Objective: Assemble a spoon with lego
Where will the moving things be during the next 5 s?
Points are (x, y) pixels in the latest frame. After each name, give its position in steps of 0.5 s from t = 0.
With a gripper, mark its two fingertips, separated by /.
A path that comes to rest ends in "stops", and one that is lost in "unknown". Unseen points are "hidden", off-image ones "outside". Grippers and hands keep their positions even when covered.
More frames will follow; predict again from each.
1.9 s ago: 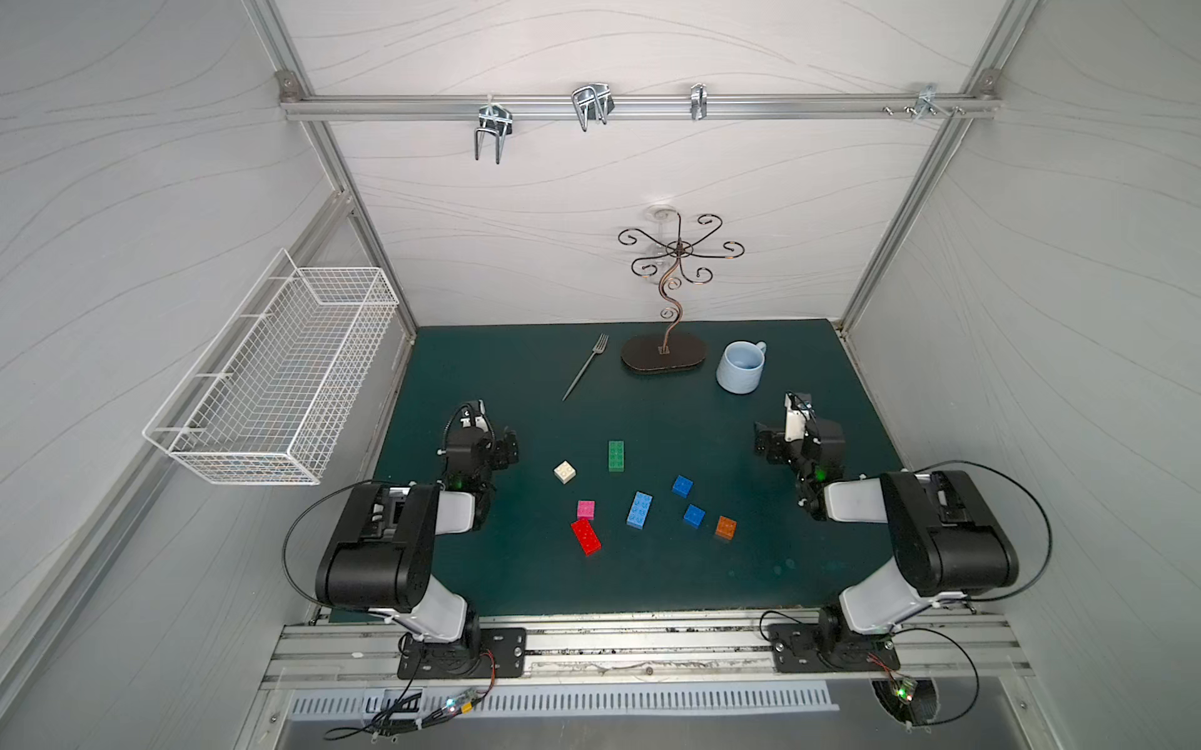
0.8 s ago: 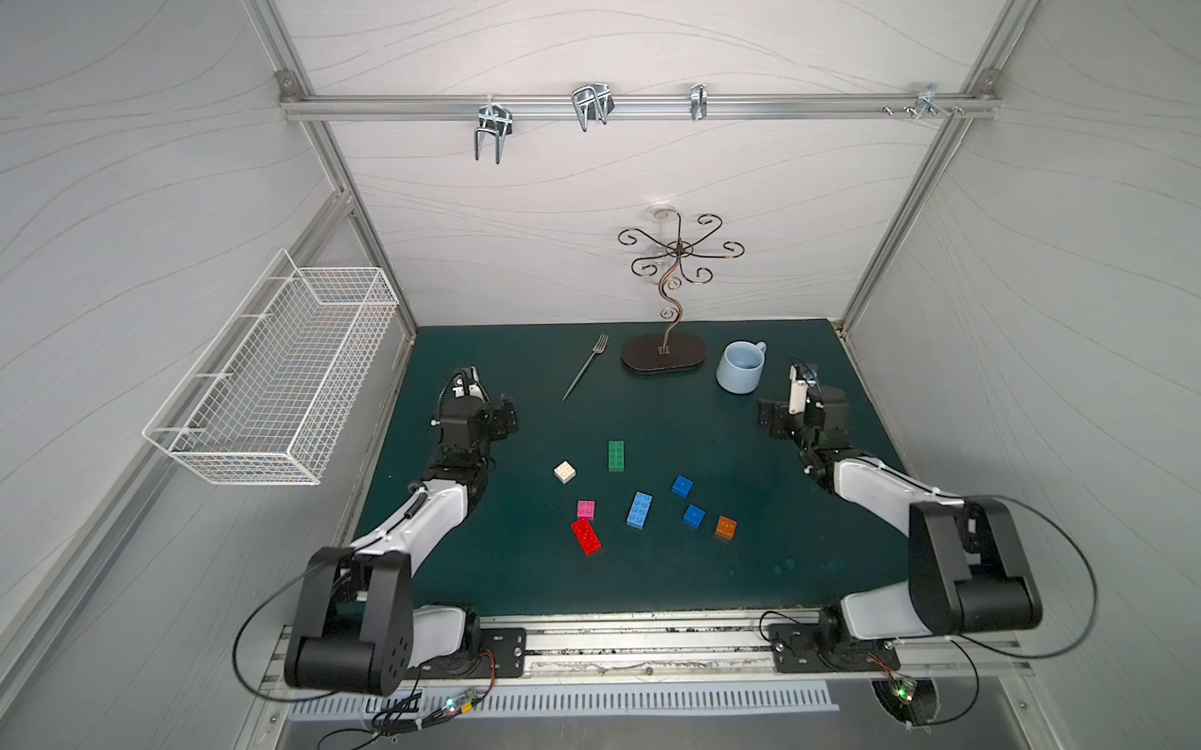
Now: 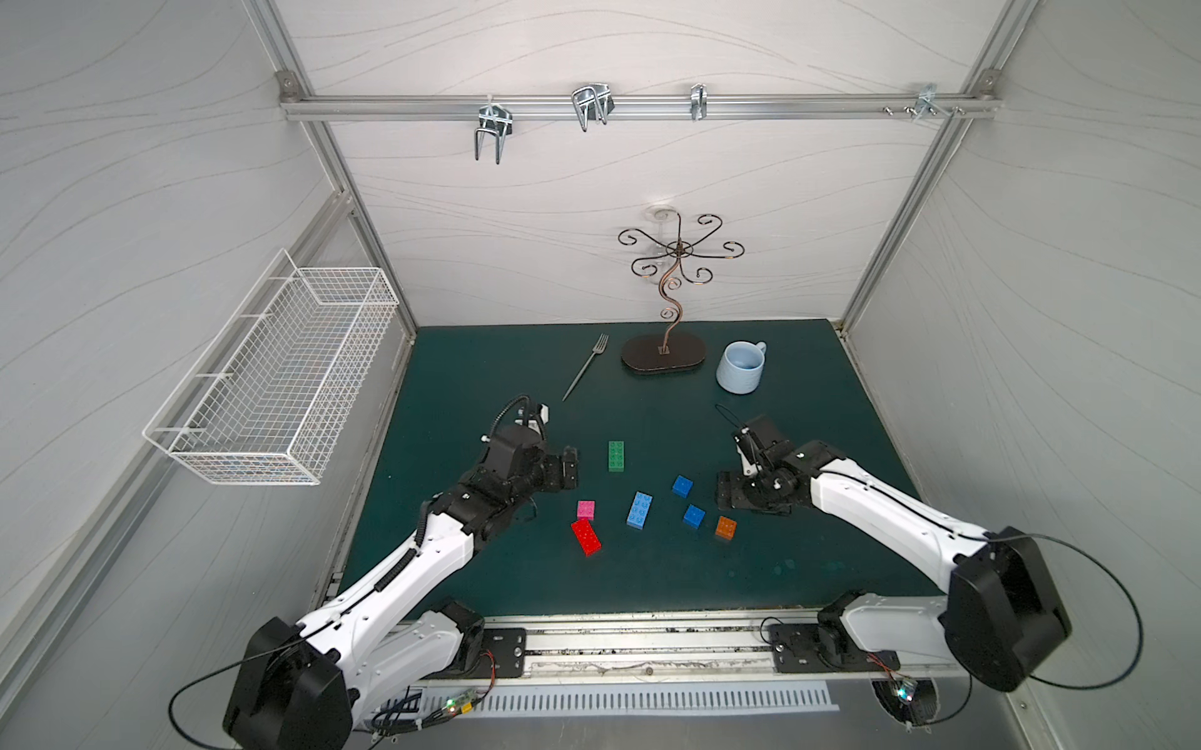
orange square brick: (724, 529) (724, 529) (724, 529) (724, 503) (724, 478) (720, 477) hidden hidden hidden hidden hidden
left gripper: (572, 452)/(570, 484) (584, 465)/(580, 497) (584, 465)/(580, 497) (587, 468)/(583, 500) (590, 472)/(587, 504) (594, 472)/(589, 506) (594, 474)/(588, 508) (592, 477)/(586, 510) stops
right gripper: (721, 504)/(723, 476) (719, 514)/(734, 512) (719, 523)/(736, 523) (718, 498)/(736, 498) (717, 472)/(736, 472) (711, 471)/(731, 471) (701, 484)/(723, 484) (690, 499)/(714, 498) (691, 516)/(716, 512) (694, 518)/(717, 516) (700, 511)/(721, 508)

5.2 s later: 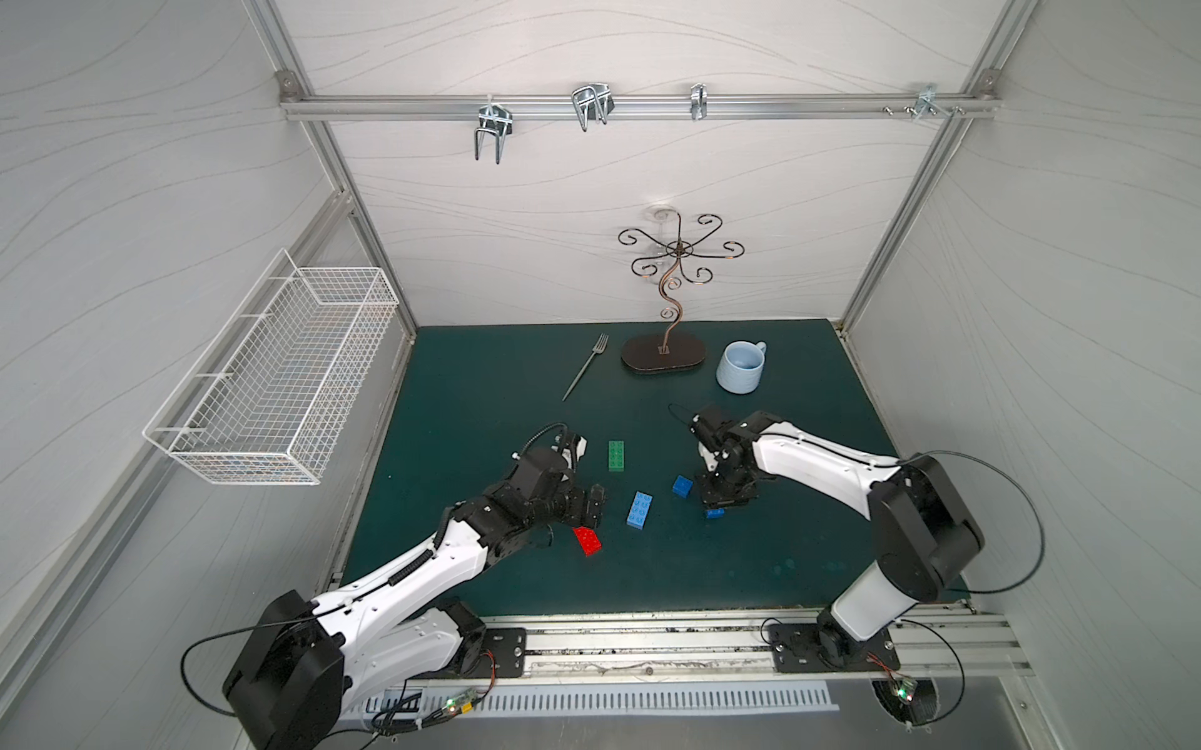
blue square brick: (713, 508) (723, 469) (719, 472) stops
right gripper: (704, 506)/(724, 502) (713, 469)/(734, 463) (710, 471)/(731, 466) (708, 471)/(729, 467) (706, 471)/(728, 467) (704, 471)/(726, 467) (702, 469)/(728, 469) (702, 469)/(728, 469) (700, 471)/(726, 469) (672, 486)/(694, 474) (673, 488)/(694, 477)

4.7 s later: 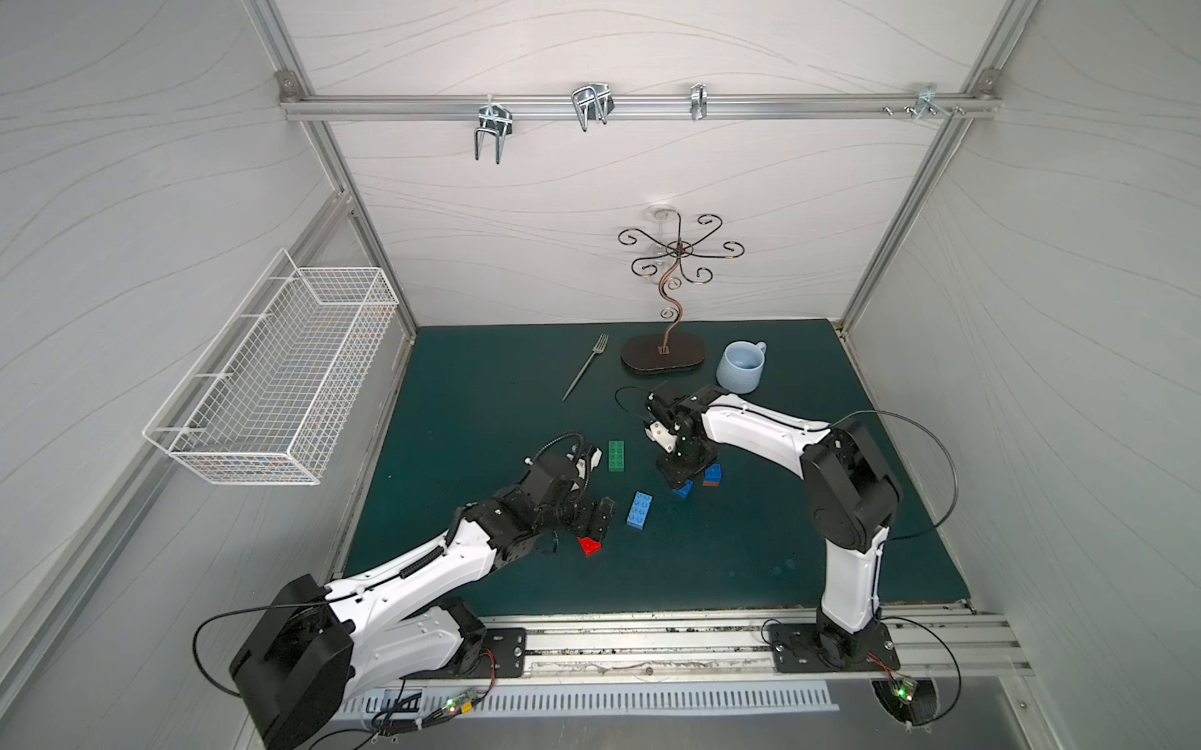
blue square brick: (683, 487) (683, 487) (685, 487) hidden hidden hidden hidden hidden (718, 466) stops
right gripper: (672, 487)/(694, 476) (673, 489)/(694, 478) (675, 491)/(696, 481) (680, 493)/(699, 484) (681, 493)/(700, 484) (680, 488)/(699, 478) (695, 472)/(715, 465) (712, 459)/(733, 454) (707, 464)/(729, 462) stops

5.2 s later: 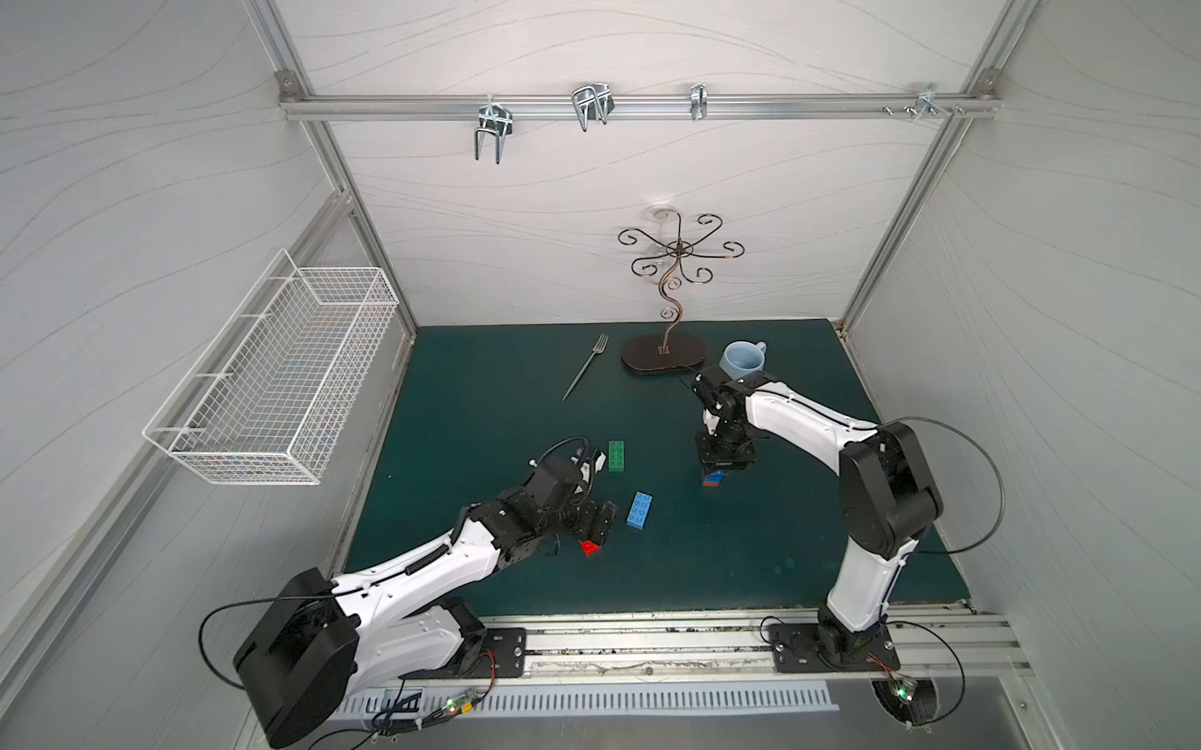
left gripper: (614, 504)/(599, 542) (612, 506)/(597, 544) (610, 506)/(595, 544) (610, 506)/(595, 544) (618, 504)/(603, 539) (632, 500)/(617, 531) (655, 500)/(638, 526) (658, 502)/(639, 524) (650, 502)/(632, 521) (641, 496)/(625, 514) (642, 493)/(625, 512)
right gripper: (706, 469)/(728, 465) (706, 467)/(728, 465) (706, 465)/(728, 465) (703, 463)/(728, 465) (706, 458)/(728, 453) (716, 449)/(728, 430) (731, 446)/(740, 422) stops

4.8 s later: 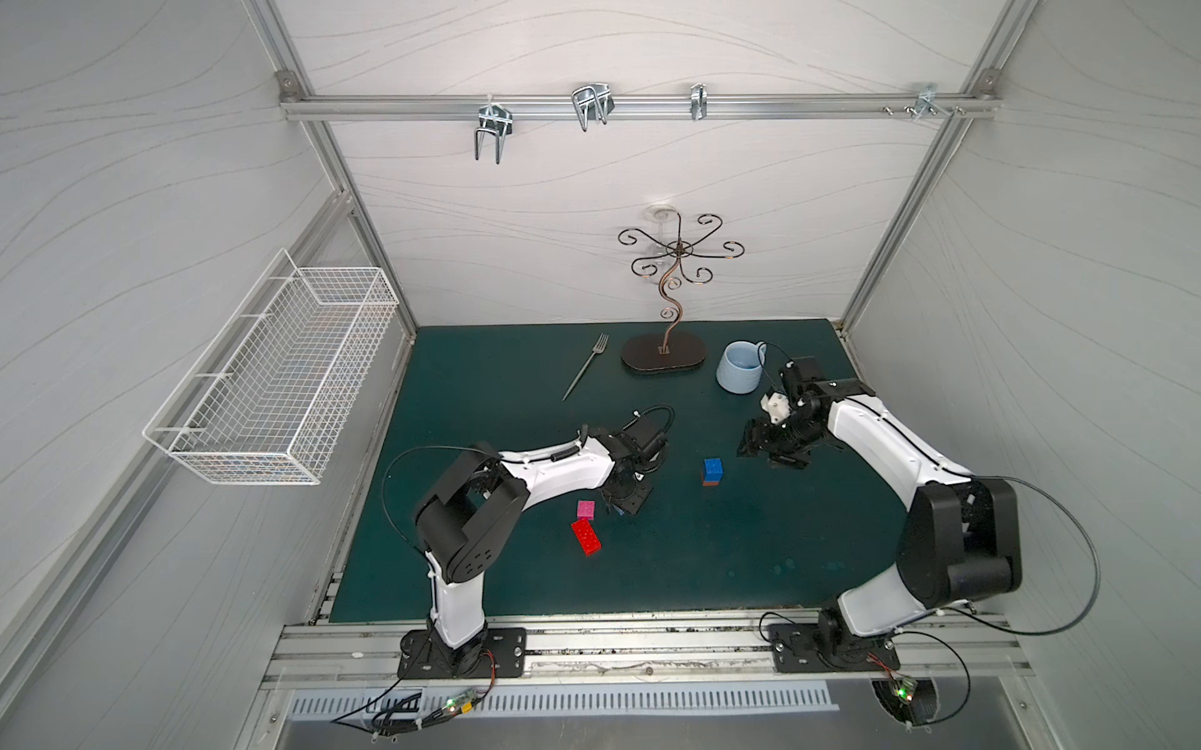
light blue long brick: hidden (627, 501) (627, 501) hidden hidden hidden hidden (647, 517) stops
left gripper: (642, 493)/(625, 512) (643, 492)/(625, 512) (642, 490)/(625, 511) (653, 497)/(632, 516) (663, 504)/(640, 521) (666, 507)/(643, 524) (666, 509)/(640, 527) (651, 501)/(627, 523) (576, 458)/(571, 493) stops
right gripper: (739, 454)/(749, 427) (724, 451)/(733, 429) (712, 450)/(722, 432) (718, 446)/(727, 428) (715, 447)/(726, 430) (711, 447)/(724, 429) (719, 439)/(731, 420) (714, 443)/(726, 424) (651, 493)/(668, 480) (636, 515)/(660, 502) (632, 521)/(664, 506)

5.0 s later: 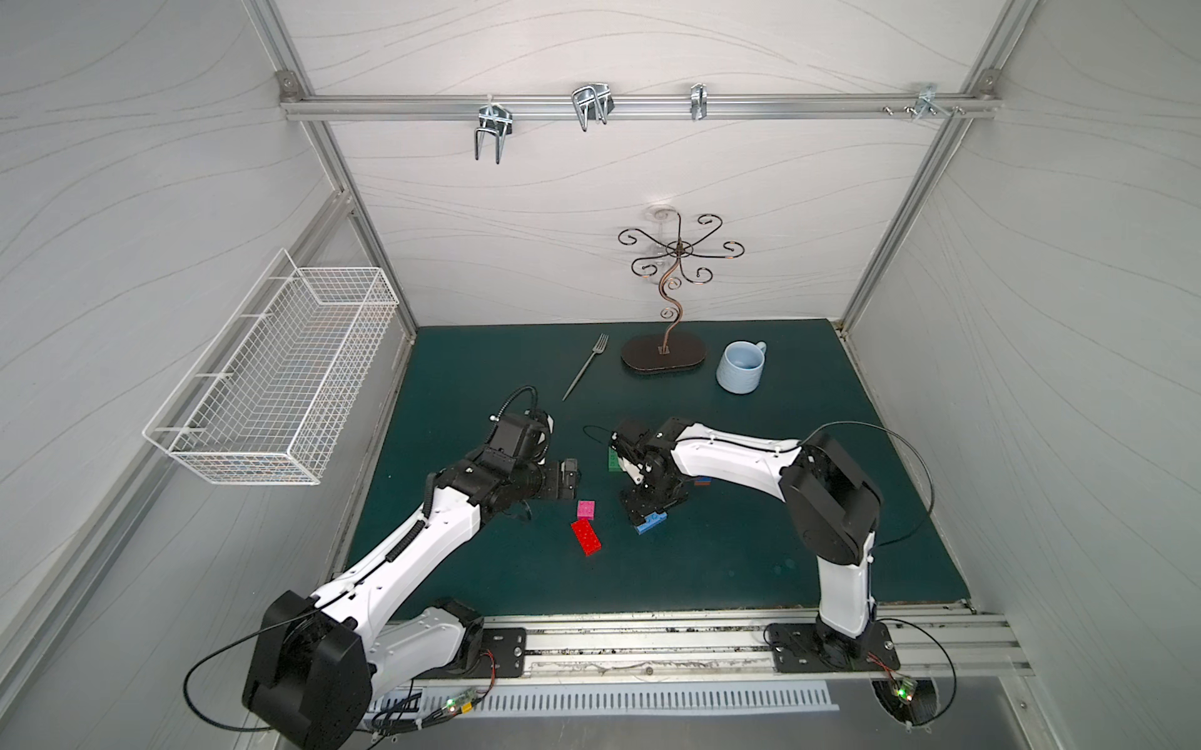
light blue long brick: (649, 519) (651, 519) (651, 519) (693, 470) (712, 454) (709, 460) stops
left gripper: (572, 463)/(569, 497) (572, 463)/(569, 497) (572, 463)/(569, 497) (597, 487)/(586, 522) (617, 500)/(602, 535) stops
right gripper: (632, 521)/(664, 506) (634, 523)/(666, 508) (636, 525)/(666, 510) (676, 471)/(709, 463) (695, 453)/(730, 448) (692, 457)/(728, 453) stops

